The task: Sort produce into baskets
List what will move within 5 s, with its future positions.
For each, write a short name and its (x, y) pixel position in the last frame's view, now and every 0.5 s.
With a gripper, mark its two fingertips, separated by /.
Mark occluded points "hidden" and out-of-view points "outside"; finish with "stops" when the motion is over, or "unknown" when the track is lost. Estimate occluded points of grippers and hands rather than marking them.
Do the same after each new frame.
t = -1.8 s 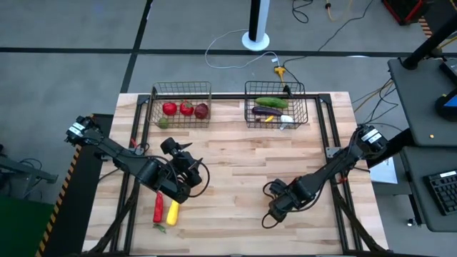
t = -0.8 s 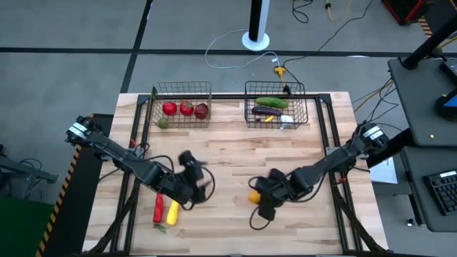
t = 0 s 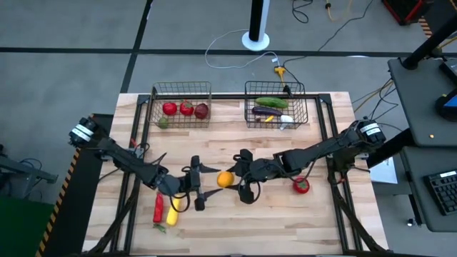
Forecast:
orange-yellow lemon: (225, 179) (226, 178) (225, 176) (212, 149) (192, 114) (178, 109) (178, 112) (180, 116) stops
robot's left gripper: (220, 172)/(223, 189) (225, 175)/(227, 184) (224, 172)/(226, 181) (215, 150)/(219, 158) (189, 108)/(194, 112) (174, 108)/(180, 111) (172, 109)/(180, 113) (176, 112)/(185, 117) (189, 135)/(197, 143) (193, 146)/(199, 155) (193, 146)/(199, 155)
robot's right gripper: (227, 186)/(227, 173) (227, 186)/(227, 172) (227, 187)/(228, 170) (230, 173)/(232, 157) (232, 172)/(234, 156) (232, 172)/(234, 156) (233, 172)/(234, 156) (235, 172)/(237, 157) (262, 174)/(269, 162) (287, 186)/(294, 174) (303, 185)/(314, 174)

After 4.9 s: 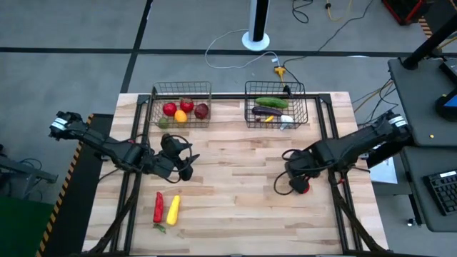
yellow corn cob: (173, 211) (173, 211) (173, 211) (173, 211) (173, 211) (173, 211) (173, 211) hidden hidden hidden (218, 187)
robot's left gripper: (193, 146)/(199, 155) (192, 145)/(199, 154) (192, 144)/(199, 153) (194, 149)/(200, 158) (187, 178)/(194, 186) (174, 195)/(182, 202) (172, 199)/(180, 207) (175, 202)/(179, 206) (177, 203)/(179, 205) (205, 191)/(206, 195) (224, 184)/(225, 188)
robot's right gripper: (302, 184)/(312, 172) (300, 190)/(311, 181) (296, 191)/(307, 181) (297, 191)/(307, 181) (293, 189)/(304, 179) (288, 190)/(297, 178) (286, 189)/(294, 176) (285, 187)/(293, 175) (285, 186)/(292, 174) (269, 188)/(273, 173) (242, 196)/(241, 178)

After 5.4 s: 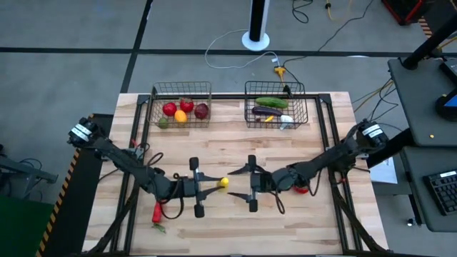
yellow corn cob: (223, 183) (223, 183) (228, 176) (250, 139) (271, 100) (275, 105) (280, 109) (280, 110) (281, 111) hidden hidden
robot's left gripper: (224, 182)/(224, 186) (224, 181)/(225, 185) (223, 176)/(224, 187) (207, 171)/(212, 185) (208, 172)/(213, 186) (208, 173)/(213, 186) (207, 183)/(212, 195) (177, 195)/(187, 204) (171, 224)/(172, 238) (162, 225)/(162, 239) (163, 223)/(161, 237)
robot's right gripper: (228, 192)/(228, 175) (220, 194)/(218, 180) (220, 190)/(219, 182) (248, 139)/(251, 133) (271, 106)/(275, 102) (273, 108)/(279, 104) (269, 109)/(276, 103) (260, 124)/(266, 116) (257, 135)/(262, 126) stops

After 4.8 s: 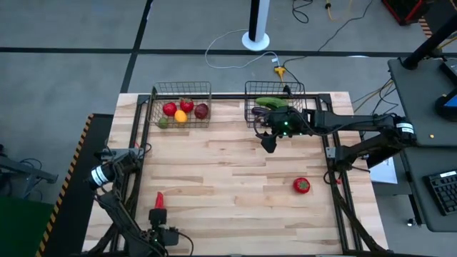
small green chili pepper: hidden hidden hidden hidden hidden hidden (207, 158) (218, 148) (227, 142) (228, 147) (229, 152)
robot's left gripper: (161, 223)/(160, 236) (163, 223)/(161, 236) (163, 227)/(162, 234) (169, 230)/(168, 232) (193, 218)/(193, 219) (202, 180)/(203, 181) (202, 142)/(203, 144) (219, 127)/(219, 128) (227, 144)/(227, 145) (229, 153)/(229, 154) (229, 154)/(229, 155)
robot's right gripper: (257, 135)/(261, 126) (257, 135)/(261, 126) (256, 140)/(260, 131) (256, 141)/(260, 133) (256, 145)/(259, 136) (244, 167)/(243, 154) (236, 166)/(235, 154) (239, 162)/(239, 149) (236, 159)/(237, 147) (227, 159)/(228, 148) (225, 158)/(225, 155)

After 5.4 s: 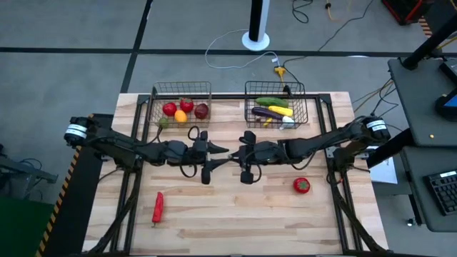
small green chili pepper: (230, 156) hidden hidden hidden hidden hidden (272, 103) stops
robot's left gripper: (229, 152)/(230, 159) (225, 160)/(226, 171) (222, 164)/(224, 175) stops
robot's right gripper: (228, 158)/(228, 157) (261, 113)/(261, 112) (275, 106)/(275, 106) (273, 104)/(273, 104) (270, 106)/(275, 102) (267, 113)/(272, 108) (281, 151)/(286, 143) (302, 178)/(312, 167) (300, 185)/(313, 176) (298, 185)/(311, 176) (296, 188)/(309, 180)

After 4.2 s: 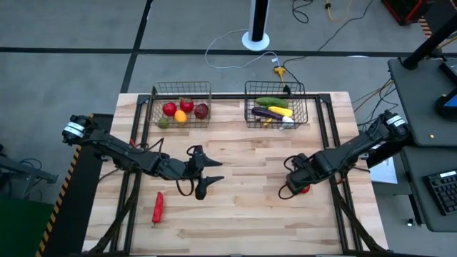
red tomato with green stem: (301, 186) (301, 186) (301, 186) (280, 182) (254, 178) (239, 175) (227, 172) (223, 176) (219, 186) (212, 196) (209, 192)
robot's left gripper: (222, 165)/(224, 177) (222, 165)/(224, 177) (222, 164)/(223, 176) (222, 165)/(224, 176) (225, 173)/(225, 185) (226, 165)/(229, 182) (229, 163)/(234, 180) (227, 167)/(232, 183) (223, 178)/(228, 193) (215, 188)/(215, 207) (211, 184)/(210, 204)
robot's right gripper: (299, 185)/(312, 176) (296, 187)/(309, 179) (296, 188)/(310, 181) (289, 191)/(300, 184) (251, 184)/(255, 175) (235, 175)/(235, 164) (225, 179)/(224, 169) (225, 183)/(223, 171) (226, 180)/(223, 165) (229, 189)/(223, 169) (228, 197)/(227, 178)

